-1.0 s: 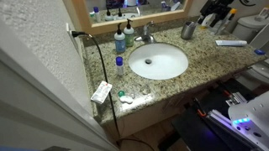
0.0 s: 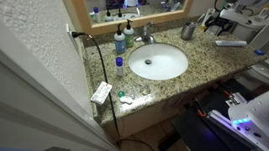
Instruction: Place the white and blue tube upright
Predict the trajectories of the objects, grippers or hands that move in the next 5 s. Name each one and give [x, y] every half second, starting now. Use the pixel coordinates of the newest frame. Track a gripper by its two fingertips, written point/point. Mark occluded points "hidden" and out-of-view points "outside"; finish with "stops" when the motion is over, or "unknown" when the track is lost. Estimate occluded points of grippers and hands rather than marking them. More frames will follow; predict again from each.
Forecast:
white and blue tube: [231, 43] [231, 43] [231, 43] [231, 43] [231, 43] [231, 43] [231, 43] [231, 43] [230, 41] [228, 41] [225, 42]
gripper: [217, 35]/[205, 31] [227, 34]/[214, 30] [247, 36]/[232, 33] [236, 43]/[223, 38] [232, 46]/[221, 41] [227, 45]/[221, 38] [227, 46]/[221, 40] [226, 46]/[221, 40] [227, 43]/[223, 40] [226, 43]/[222, 41] [222, 45]/[218, 43]

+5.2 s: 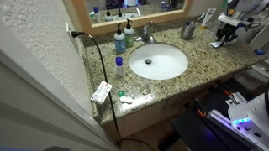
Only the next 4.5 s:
white and blue tube: [223, 43] [247, 36] [246, 30] [242, 26] [236, 25] [228, 31] [222, 34] [218, 36] [215, 36] [214, 36]
gripper: [221, 46]/[217, 44] [247, 38]/[241, 36] [258, 24]/[251, 21] [247, 28]/[241, 25] [239, 26]/[232, 23] [233, 30]/[227, 27] [223, 35]/[218, 32] [221, 37]/[216, 35] [218, 36]/[213, 33] [217, 36]/[213, 33]

